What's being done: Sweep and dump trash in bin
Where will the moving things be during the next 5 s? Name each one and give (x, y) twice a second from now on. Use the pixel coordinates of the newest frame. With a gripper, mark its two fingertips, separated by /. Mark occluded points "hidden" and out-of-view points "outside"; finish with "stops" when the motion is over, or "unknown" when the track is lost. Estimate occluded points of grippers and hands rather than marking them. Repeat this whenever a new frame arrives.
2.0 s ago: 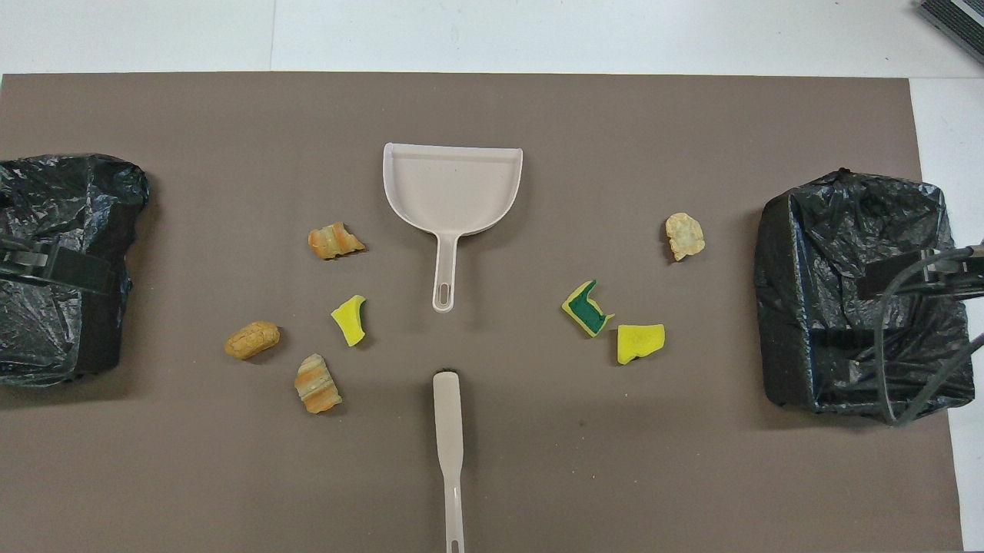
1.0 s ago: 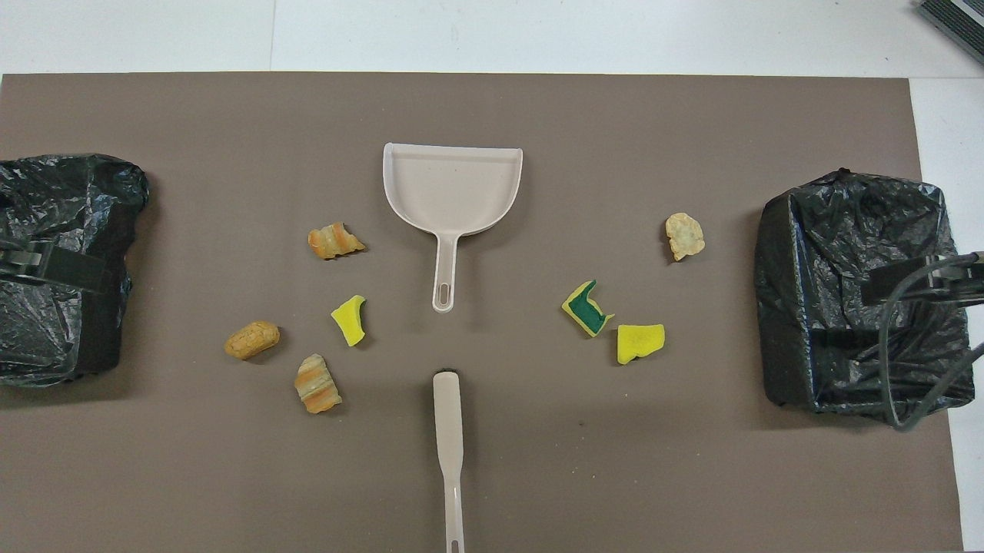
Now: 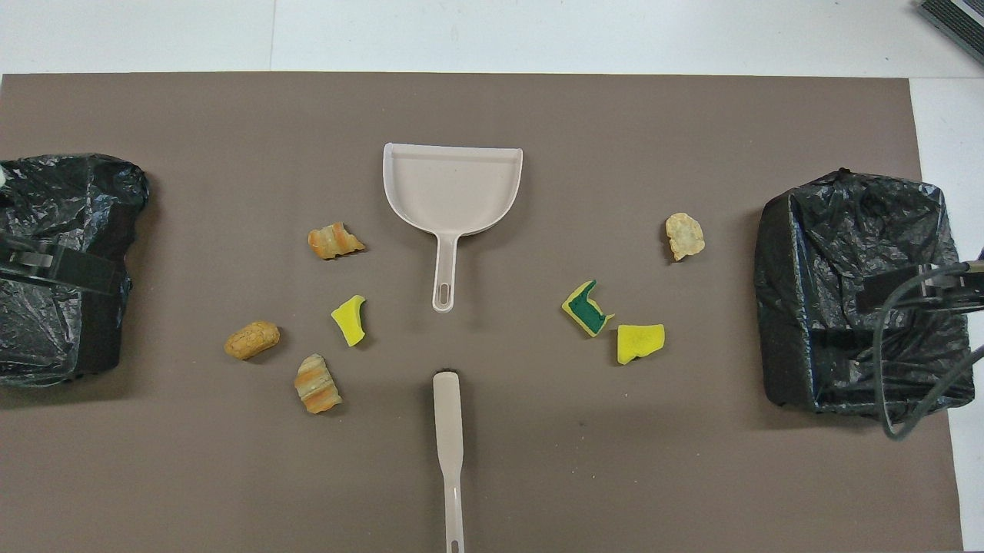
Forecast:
robot's left gripper: (107, 281)/(15, 268) (105, 281)/(13, 268) (96, 281)/(3, 269) (95, 284)/(2, 272) (162, 316)/(79, 305) (291, 345)/(214, 335) (373, 419)/(298, 415) (418, 456)/(348, 454) (455, 488)/(389, 487) (466, 505)/(403, 500) (470, 510)/(409, 504)
robot's right gripper: (952, 303)/(864, 302) (935, 295)/(849, 295) (905, 283)/(821, 283) (857, 274)/(775, 271) (832, 271)/(753, 269) (819, 265)/(742, 263) (819, 265)/(741, 263) (778, 272)/(701, 272) (661, 284)/(589, 286) (610, 263)/(543, 264) (517, 263)/(455, 265)

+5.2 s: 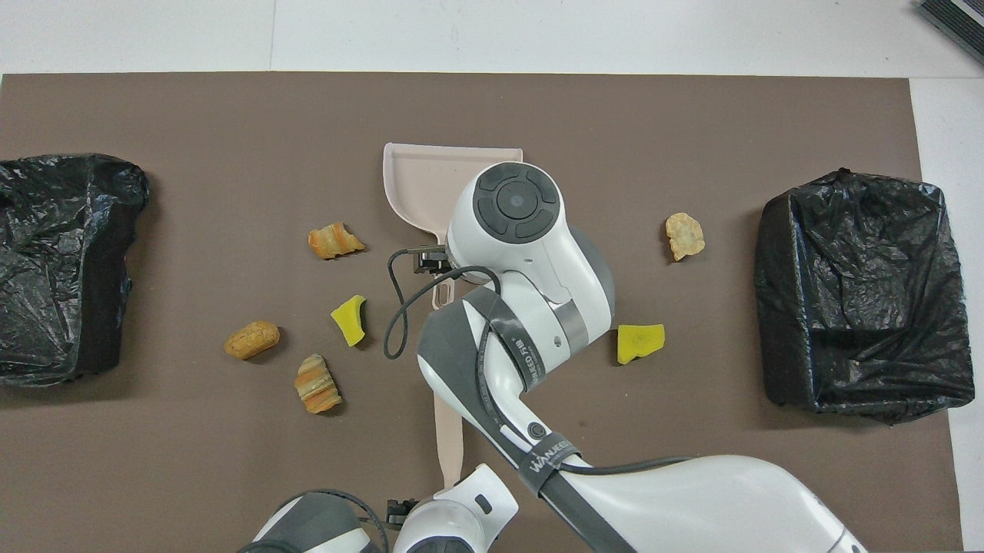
beige dustpan: (452, 212) (451, 211) (450, 210) (453, 202) (482, 197) (505, 240) (516, 304) (517, 318) (512, 322) (498, 327) (479, 330)
beige hand brush: (450, 461) (450, 461) (449, 462) (438, 465) (379, 463) (305, 449) (242, 434) (170, 414) (191, 413) (236, 417) (292, 404)
brown nugget: (252, 339) (252, 339) (252, 339) (252, 339) (252, 339) (252, 339) (252, 339) (252, 339) (252, 339) (262, 337) (296, 323)
robot's left gripper: (474, 511)/(415, 505) (474, 511)/(416, 506) (455, 510)/(438, 509) (446, 516)/(430, 515) (392, 511)/(374, 513) (331, 500)/(312, 505) (267, 471)/(247, 479) (191, 451)/(172, 459) (209, 445)/(190, 452) (249, 449)/(232, 457) (332, 438)/(317, 446)
robot's right gripper: (496, 267)/(436, 268) (472, 278)/(420, 278) (463, 272)/(432, 273) (467, 256)/(447, 258) (499, 247)/(480, 254) (573, 264)/(559, 280) (589, 297)/(586, 317) (590, 304)/(589, 325) (587, 310)/(587, 331) (568, 312)/(570, 332) (550, 313)/(552, 332)

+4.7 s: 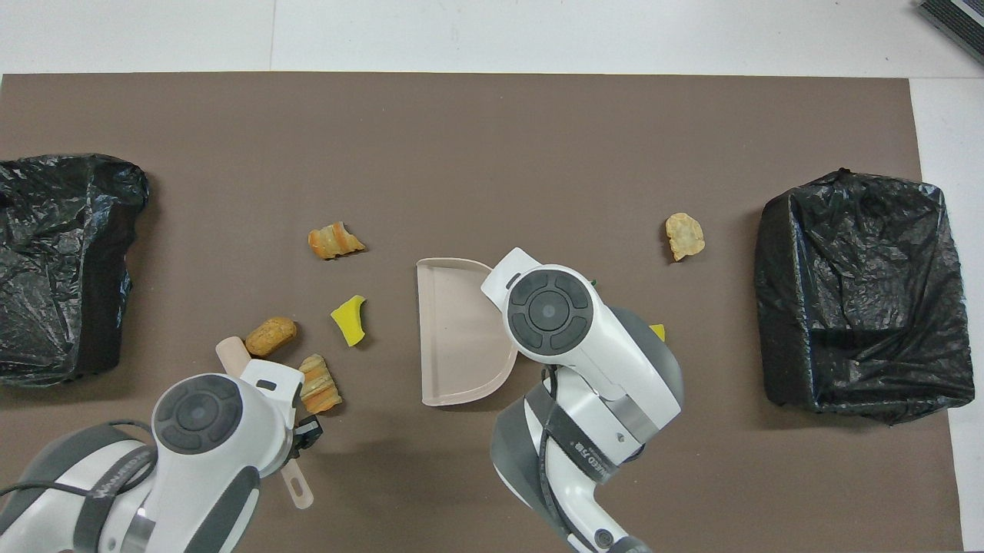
beige dustpan: (487, 329) (471, 330) (462, 328) (459, 325) (464, 319) (482, 317) (492, 321) (490, 323) (481, 326) stops
beige hand brush: (266, 421) (315, 389) (369, 366) (424, 368) (400, 334) (325, 281) (271, 244) (281, 249) (346, 286) (410, 332) (422, 362)
small croissant piece: (335, 241) (335, 241) (335, 241) (335, 241) (335, 241) (335, 241) (335, 241) (346, 243) (394, 259) (452, 293) (462, 312)
brown nugget: (271, 335) (320, 312) (390, 293) (457, 290) (460, 278) (477, 277) (486, 280) (485, 282) (479, 290) (486, 312) (487, 321)
yellow sponge scrap: (349, 320) (360, 323) (427, 326) (463, 315) (468, 309) (489, 309) (499, 312) (498, 314) (488, 321) (484, 345) (481, 353)
striped bread chunk: (317, 384) (341, 361) (392, 341) (459, 341) (456, 328) (474, 326) (484, 330) (483, 332) (471, 339) (461, 360) (454, 367)
robot's left gripper: (291, 449)/(275, 458) (345, 416)/(330, 424) (383, 399)/(367, 401) (437, 411)/(421, 411) (405, 375)/(389, 373) (337, 332)/(320, 329) (241, 277)/(225, 272) (263, 286)/(248, 280) (341, 329)/(328, 322) (412, 387)/(398, 380) (410, 406)/(395, 400)
robot's right gripper: (559, 312)/(561, 332) (546, 312)/(547, 332) (537, 315)/(538, 334) (535, 316)/(534, 335) (538, 311)/(537, 331) (559, 300)/(559, 320) (569, 306)/(570, 326) (569, 308)/(569, 327) (555, 312)/(555, 332) stops

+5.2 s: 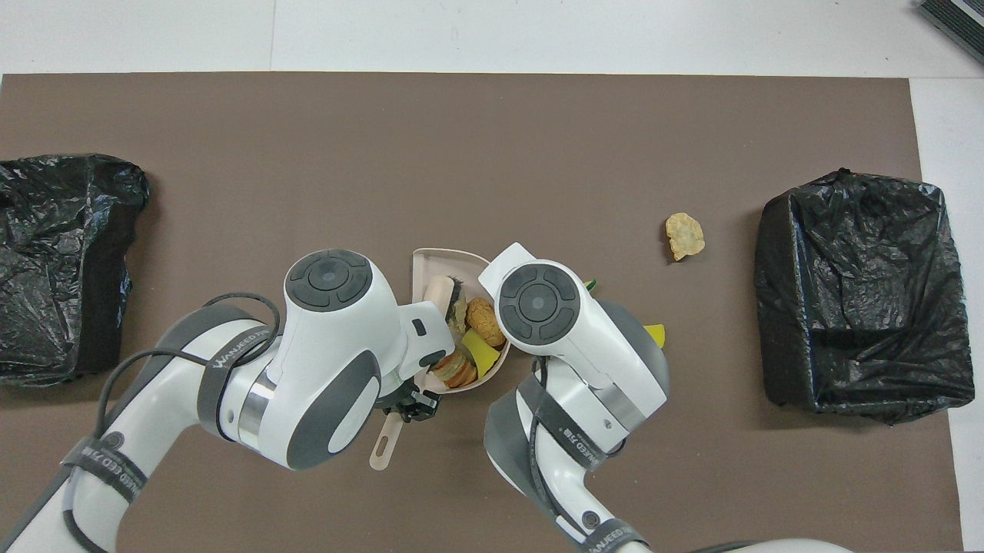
beige dustpan: (478, 323) (498, 307) (501, 307) (492, 309) (481, 309) (490, 314) (513, 328) (497, 338) (480, 339) (481, 329) (494, 313)
beige hand brush: (418, 369) (435, 441) (432, 436) (434, 408) (425, 369) (396, 342) (358, 326) (339, 331) (374, 349) (414, 357) (395, 357)
small croissant piece: (458, 316) (457, 327) (443, 322) (419, 310) (400, 300) (400, 303) (400, 304) (400, 304) (424, 308) (469, 307) (482, 288)
brown nugget: (486, 321) (506, 307) (507, 308) (500, 312) (490, 313) (499, 317) (522, 327) (507, 337) (492, 337) (495, 327) (509, 311)
yellow sponge scrap: (480, 353) (498, 338) (499, 338) (491, 342) (481, 345) (490, 350) (516, 359) (501, 367) (480, 368) (477, 360) (493, 346)
striped bread chunk: (452, 367) (475, 350) (472, 349) (461, 349) (448, 349) (457, 354) (485, 368) (471, 377) (450, 379) (446, 369) (463, 354)
robot's left gripper: (407, 412)/(392, 407) (435, 482)/(417, 478) (433, 483)/(415, 480) (447, 458)/(428, 455) (426, 416)/(408, 413) (387, 386)/(371, 381) (351, 373)/(336, 369) (332, 370)/(318, 368) (377, 393)/(364, 391) (424, 400)/(411, 399) (396, 391)/(380, 391)
robot's right gripper: (555, 310)/(555, 330) (574, 294)/(574, 314) (575, 293)/(575, 313) (574, 300)/(574, 320) (561, 302)/(561, 321) (569, 302)/(570, 322) (591, 309)/(593, 329) (575, 323)/(576, 343) (552, 326)/(552, 345) (554, 324)/(553, 343) (566, 307)/(566, 327)

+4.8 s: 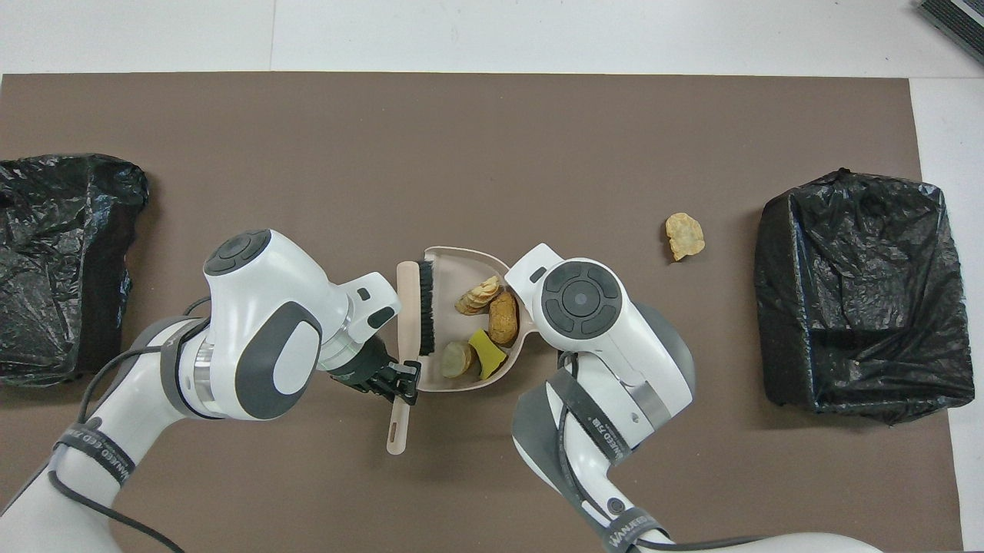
beige dustpan: (490, 320) (500, 303) (571, 292) (702, 278) (853, 299) (935, 287) (964, 289) (976, 278) (928, 271) (842, 267) (718, 237)
beige hand brush: (407, 353) (375, 363) (401, 428) (415, 465) (412, 469) (414, 471) stops
small croissant piece: (478, 295) (489, 277) (556, 261) (685, 247) (833, 264) (905, 251) (871, 254) (830, 257) hidden hidden (823, 257)
brown nugget: (504, 318) (517, 300) (590, 286) (721, 272) (874, 289) (953, 276) (888, 292) (831, 300) hidden hidden (824, 300)
yellow sponge scrap: (487, 352) (501, 336) (579, 327) (713, 318) (867, 338) (942, 324) (912, 336) (887, 332) (882, 344) (878, 356) hidden
striped bread chunk: (457, 359) (472, 344) (550, 335) (686, 325) (836, 348) (834, 338) (840, 353) (843, 361) (843, 361) (843, 361) hidden
robot's left gripper: (412, 395)/(397, 395) (386, 406)/(370, 407) (411, 471)/(394, 472) (426, 519)/(409, 520) (423, 525)/(406, 526) (425, 528)/(408, 529) (426, 532)/(408, 533) (451, 525)/(389, 528) (419, 450)/(349, 462) (334, 358)/(255, 377) (190, 293)/(100, 304)
robot's right gripper: (567, 312)/(566, 332) (583, 290)/(584, 310) (665, 265)/(669, 286) (812, 249)/(817, 272) (982, 265)/outside outside outside outside outside (968, 236)/(971, 262) (824, 257)/(816, 279)

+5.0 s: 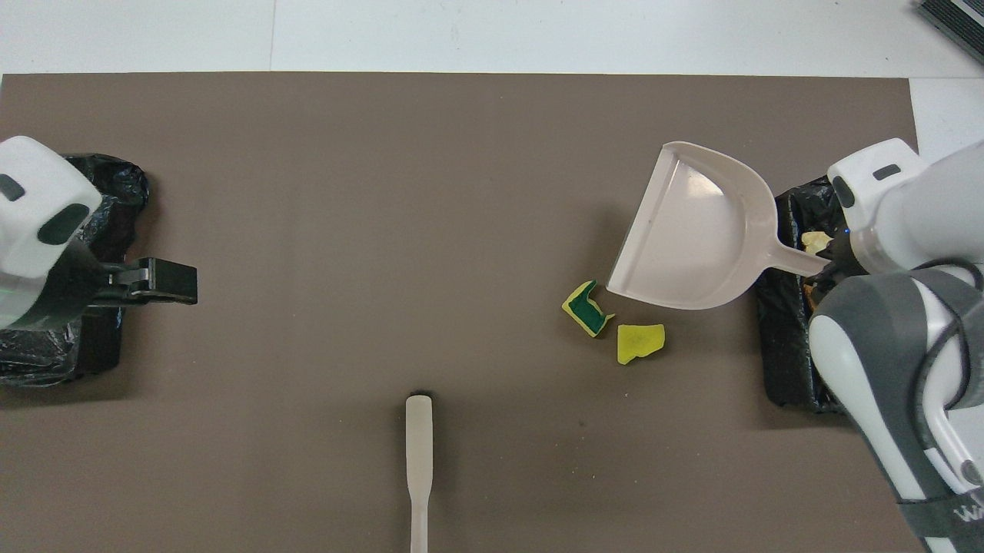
beige dustpan: (712, 235) (632, 220) (562, 237) (490, 245) (444, 243) stops
robot's left gripper: (184, 291)/(94, 302) (158, 270)/(64, 276) (142, 269)/(47, 273) (122, 270)/(25, 271) (104, 270)/(8, 269) (101, 270)/(4, 269) (101, 270)/(4, 269) (89, 278)/outside (105, 298)/(10, 299) (185, 288)/(99, 284) (311, 273)/(239, 267)
robot's right gripper: (818, 259)/(810, 280) (714, 283)/(698, 298) (622, 310)/(602, 317) (499, 322)/(479, 325) (450, 307)/(431, 308) (455, 303)/(412, 304) (454, 349)/(392, 354) (453, 417)/(387, 416) (449, 490)/(385, 486) (458, 544)/(398, 539) (457, 550)/(410, 547)

